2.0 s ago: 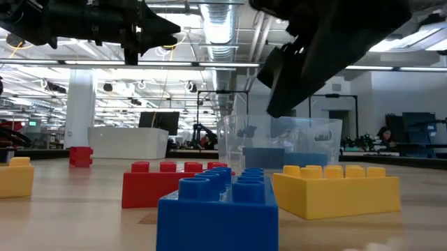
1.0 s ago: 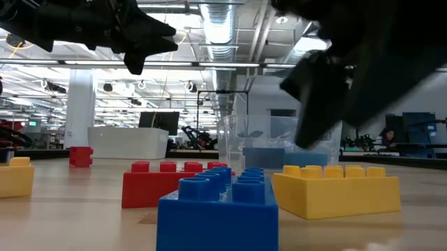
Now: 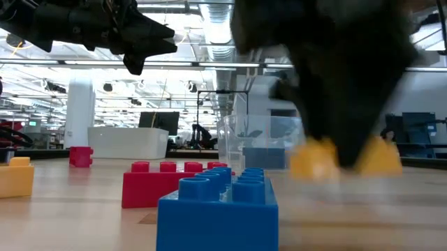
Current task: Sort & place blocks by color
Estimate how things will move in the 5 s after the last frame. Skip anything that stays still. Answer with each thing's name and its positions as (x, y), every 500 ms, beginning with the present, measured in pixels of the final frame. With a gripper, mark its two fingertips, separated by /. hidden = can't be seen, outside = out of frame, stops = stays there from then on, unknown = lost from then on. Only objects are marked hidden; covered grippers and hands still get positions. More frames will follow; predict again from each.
red toy brick: (81, 157) (81, 157) (81, 157) (81, 157) (81, 157) (81, 157) (81, 157) (81, 157) (81, 157) (87, 148) (97, 134)
robot's left gripper: (176, 47)/(174, 34) (172, 52)/(167, 38) (167, 45)/(160, 28) (168, 39)/(161, 23) (168, 45)/(163, 29) (168, 47)/(162, 32) (139, 80)/(134, 72) (87, 100)/(79, 96) (95, 124)/(76, 125) (100, 150)/(74, 153) (84, 164)/(73, 165)
robot's right gripper: (335, 170)/(317, 171) (403, 35)/(377, 55) outside outside outside outside (347, 28)/(338, 54) outside outside outside outside

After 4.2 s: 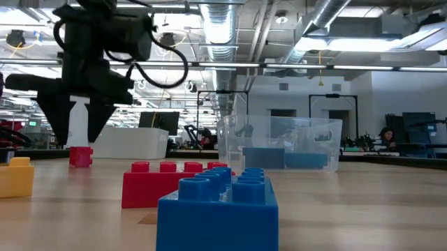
red toy brick: (81, 157) (91, 143) (101, 128) (122, 125) (144, 123) hidden hidden hidden hidden hidden hidden
robot's left gripper: (92, 140)/(66, 143) (90, 162)/(63, 165) (108, 137)/(103, 137) (157, 80)/(158, 80) (150, 121)/(152, 121) (150, 121)/(155, 121) (150, 49)/(153, 40) (133, 39)/(128, 24) (133, 45)/(131, 33) (134, 51)/(131, 39) (135, 52)/(132, 39)
robot's right gripper: outside outside outside outside outside outside (218, 19)/(232, 38) (230, 67)/(244, 79) (239, 99)/(255, 105) (231, 125)/(247, 129) (238, 144)/(255, 147)

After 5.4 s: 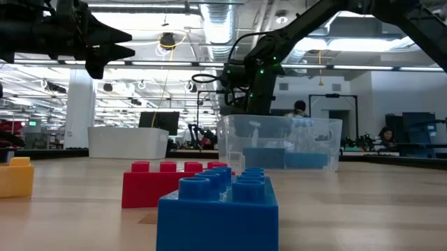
robot's left gripper: (134, 53)/(132, 40) (134, 53)/(132, 40) (134, 55)/(132, 42) (134, 56)/(132, 43) (134, 56)/(132, 43) (134, 57)/(132, 45) (135, 60)/(133, 48) (134, 64)/(132, 52) (134, 62)/(132, 50) (135, 59)/(132, 46) (135, 54)/(133, 42)
robot's right gripper: (242, 150)/(259, 153) (235, 148)/(252, 152) (234, 134)/(249, 138) (239, 108)/(240, 108) (234, 114)/(256, 118) (232, 146)/(254, 149) (245, 164)/(261, 164) (245, 101)/(251, 103) outside outside outside

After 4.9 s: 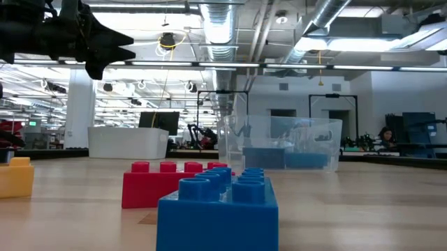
robot's left gripper: (135, 55)/(133, 43) (135, 56)/(133, 45) (133, 69)/(131, 58) (133, 72)/(130, 60) (133, 70)/(130, 57) (134, 65)/(131, 52) (133, 68)/(130, 56) stops
robot's right gripper: outside outside outside outside outside outside outside/(262, 36) (232, 68)/(217, 64) (210, 95)/(187, 81) (152, 80)/(151, 87) (158, 92)/(159, 103)

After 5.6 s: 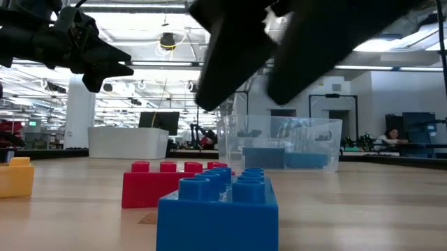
blue toy brick: (219, 213) (219, 213) (230, 212) (230, 212) (230, 212) (230, 212) (231, 211) (244, 156) (249, 63) (259, 73) (266, 109)
robot's right gripper: (266, 99)/(203, 108) (261, 87)/(196, 81) (270, 171)/(201, 143) (253, 101)/(195, 93) (309, 110)/(224, 99) (315, 195)/(198, 158) (313, 250)/(199, 200) (299, 230)/(248, 210) (267, 60)/(248, 65) (254, 75)/(247, 77) (262, 101)/(260, 103)

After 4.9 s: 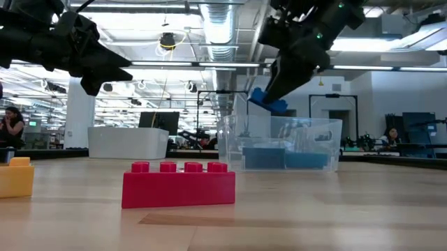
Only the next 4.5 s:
blue toy brick: (267, 101) (262, 141) (259, 158) stops
yellow toy brick: (11, 178) (11, 178) (11, 178) (11, 178) (11, 178) (18, 178) (24, 178) stops
red toy brick: hidden hidden hidden hidden hidden hidden (2, 162) (5, 162) (75, 113) (122, 80)
robot's left gripper: (132, 77)/(130, 66) (130, 71)/(123, 58) (109, 33)/(87, 10) outside outside outside (39, 113)/outside (22, 161)/outside (49, 141)/(33, 143) (133, 84)/(134, 84)
robot's right gripper: (264, 102)/(261, 103) (257, 97)/(256, 100) (247, 68)/(251, 83) (244, 57)/(247, 75) (245, 55)/(248, 72) (248, 58)/(250, 75) (250, 60)/(252, 77) (247, 57)/(250, 75) (246, 57)/(250, 74) (239, 52)/(244, 68)

